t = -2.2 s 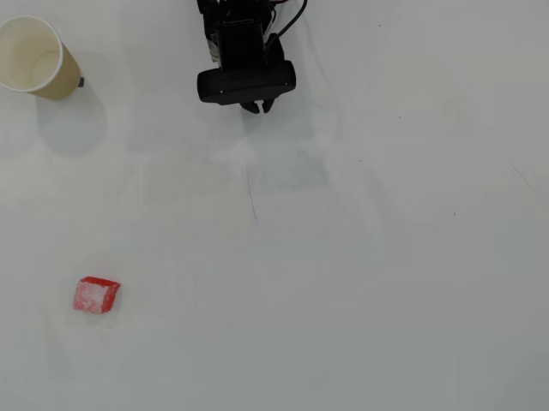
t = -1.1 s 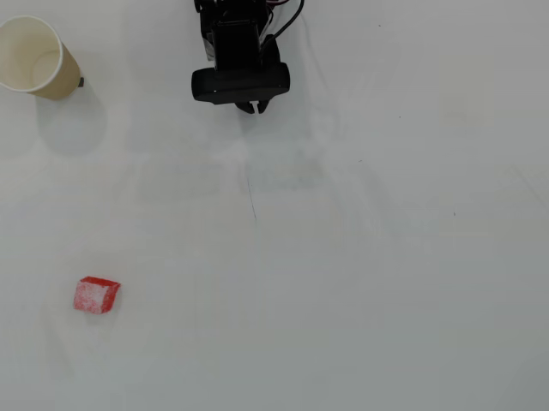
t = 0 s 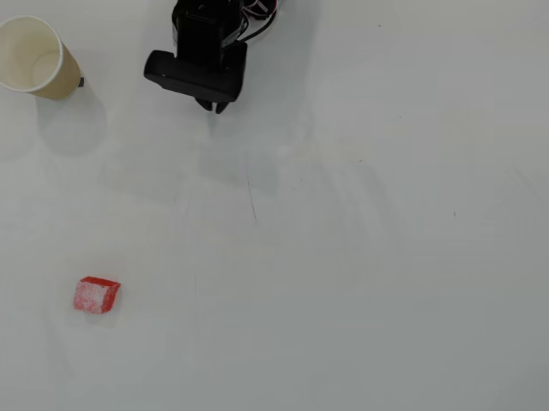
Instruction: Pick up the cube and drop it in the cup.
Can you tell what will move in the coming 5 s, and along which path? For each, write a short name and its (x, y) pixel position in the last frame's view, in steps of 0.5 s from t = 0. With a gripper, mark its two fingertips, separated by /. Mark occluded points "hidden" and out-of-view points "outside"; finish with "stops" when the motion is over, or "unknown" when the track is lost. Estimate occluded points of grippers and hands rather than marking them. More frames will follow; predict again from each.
gripper: (217, 110)/(217, 110) (169, 137)/(169, 137) (139, 153)/(139, 153) (124, 144)/(124, 144) (148, 156)/(141, 153) (153, 158)/(103, 135) (154, 171)/(103, 151) (126, 201)/(72, 177) (117, 243)/(61, 221) (131, 268)/(75, 250) (140, 274)/(86, 258)

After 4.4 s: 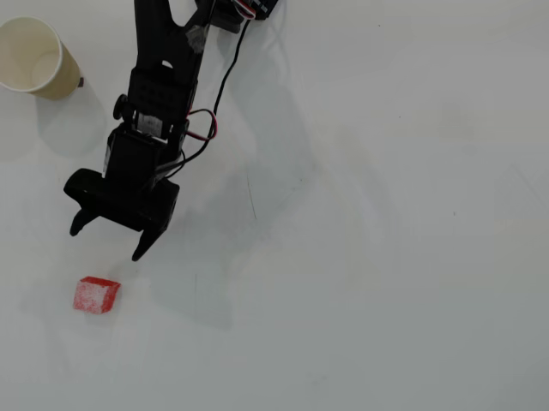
red cube: (97, 295) (97, 295) (97, 295) (97, 295) (96, 296) (93, 295) (87, 293) (81, 291) stops
gripper: (130, 264)/(75, 246) (139, 273)/(85, 257) (139, 282)/(86, 267) (133, 300)/(80, 284) (117, 314)/(65, 297) (102, 313)/(51, 294) (98, 317)/(46, 298) (90, 311)/(39, 291) (88, 311)/(42, 292) (86, 312)/(66, 303) (86, 312)/(66, 303)

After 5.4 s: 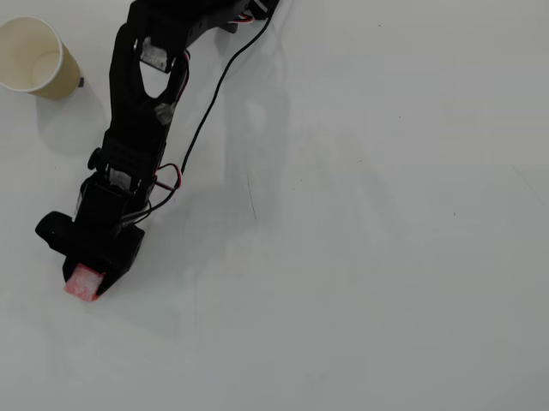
red cube: (85, 282) (81, 262) (78, 232) (60, 188) (31, 130) (11, 74) (17, 46) (25, 43) (24, 41) stops
gripper: (90, 302)/(70, 293) (86, 285)/(64, 276) (82, 257)/(59, 246) (72, 217)/(49, 205) (28, 152)/(7, 134) outside (9, 64)/outside (28, 62)/(16, 41) (10, 62)/outside (21, 60)/(9, 39) (23, 61)/(11, 40)

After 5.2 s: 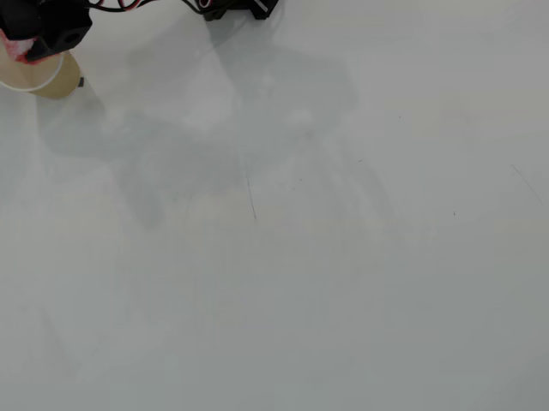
red cube: (21, 40) (15, 45) (15, 51) (36, 63) stops
gripper: (18, 62)/(7, 41) (6, 67)/outside (8, 72)/outside (8, 71)/outside (9, 64)/outside (14, 83)/(5, 70) (77, 142)/(70, 136) (176, 170)/(169, 167) (242, 159)/(235, 160) (271, 136)/(264, 137) (274, 124)/(268, 125)

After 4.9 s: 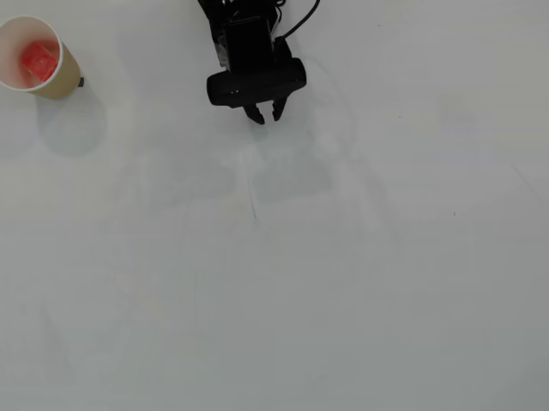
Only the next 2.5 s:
gripper: (275, 125)/(269, 127) (275, 116)/(270, 117) (272, 105)/(266, 107) (265, 107)/(259, 108) (264, 107)/(258, 108) unknown

